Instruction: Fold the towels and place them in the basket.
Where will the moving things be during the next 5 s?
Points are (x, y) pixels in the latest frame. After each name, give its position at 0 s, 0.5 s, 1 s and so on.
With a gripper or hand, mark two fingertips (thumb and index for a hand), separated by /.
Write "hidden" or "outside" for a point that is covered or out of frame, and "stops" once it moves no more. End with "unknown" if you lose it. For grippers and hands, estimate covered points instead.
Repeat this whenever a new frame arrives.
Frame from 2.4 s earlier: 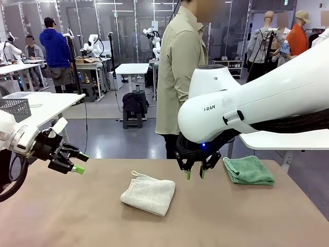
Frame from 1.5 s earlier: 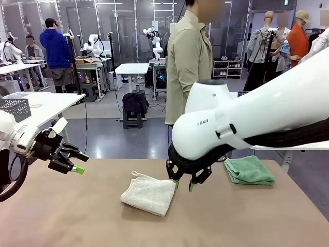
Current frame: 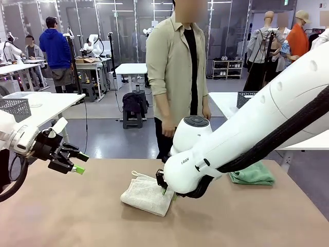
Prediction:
white towel: (149, 195) (149, 195) (148, 195) (148, 195) (148, 195) (158, 189) (186, 176) (213, 166) (227, 158) (236, 155) (241, 155)
hand on the left: (174, 134)/(171, 137) (159, 138)/(155, 140) (146, 140)/(143, 141) (143, 140)/(140, 141) (153, 140)/(149, 141) (159, 139)/(155, 141) (161, 138)/(157, 140) (162, 138)/(158, 139) stops
hand on the right: (206, 120)/(208, 123) (199, 123)/(202, 126) (197, 126)/(199, 130) (198, 129)/(201, 132) (205, 132)/(208, 135) (211, 134)/(214, 137) (214, 134)/(217, 138) (215, 135)/(217, 139) (215, 137)/(217, 140) stops
robot's right gripper: (174, 199)/(164, 194) (173, 200)/(163, 195) (169, 197)/(167, 196) (168, 197)/(168, 196) (168, 196)/(168, 196) (171, 191)/(170, 191) (200, 165)/(200, 165) (222, 151)/(222, 151) (232, 141)/(231, 141) (240, 138)/(239, 138) (248, 138)/(247, 138)

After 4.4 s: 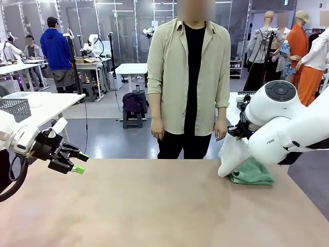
white towel: (235, 154) (240, 155) (244, 158) (248, 166) (248, 166) (248, 166) (248, 166) (248, 166) (248, 166) (243, 154) (240, 121)
green towel: (249, 171) (249, 171) (249, 171) (249, 171) (249, 171) (249, 171) (249, 171) (249, 171) (249, 171) (248, 158) (249, 123)
hand on the left: (163, 138)/(159, 139) (164, 138)/(160, 139) (165, 137)/(161, 139) (167, 138)/(164, 139) (171, 140)/(168, 141) (171, 146)/(167, 147) (165, 154)/(160, 155) (153, 158)/(149, 160) (154, 157)/(150, 160) (155, 157)/(151, 161) (186, 140)/(184, 146)
hand on the right: (216, 137)/(217, 141) (217, 138)/(218, 141) (218, 138)/(219, 142) (220, 139)/(220, 143) (220, 139)/(220, 143) (220, 140)/(220, 144) (217, 147)/(218, 150) (215, 150)/(216, 154) (239, 154)/(247, 157) (250, 148)/(262, 149) (242, 109)/(249, 110)
robot's right gripper: (239, 138)/(238, 138) (246, 137)/(246, 137) (256, 142)/(249, 142) (265, 140)/(252, 141) (300, 126)/(283, 126) outside/(323, 108) outside stops

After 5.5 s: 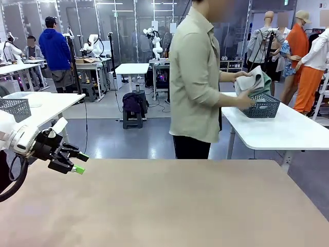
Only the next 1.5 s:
white towel: (249, 82) (258, 98) (260, 103) (260, 103)
green towel: (258, 86) (259, 103) (260, 108) (260, 108)
hand on the left: (253, 90)/(256, 101) (261, 93)/(259, 99) (262, 96)/(260, 100) (261, 99)/(264, 105)
hand on the right: (249, 76)/(252, 75) (248, 89)/(252, 91) (244, 89)/(248, 91) (242, 86)/(246, 83)

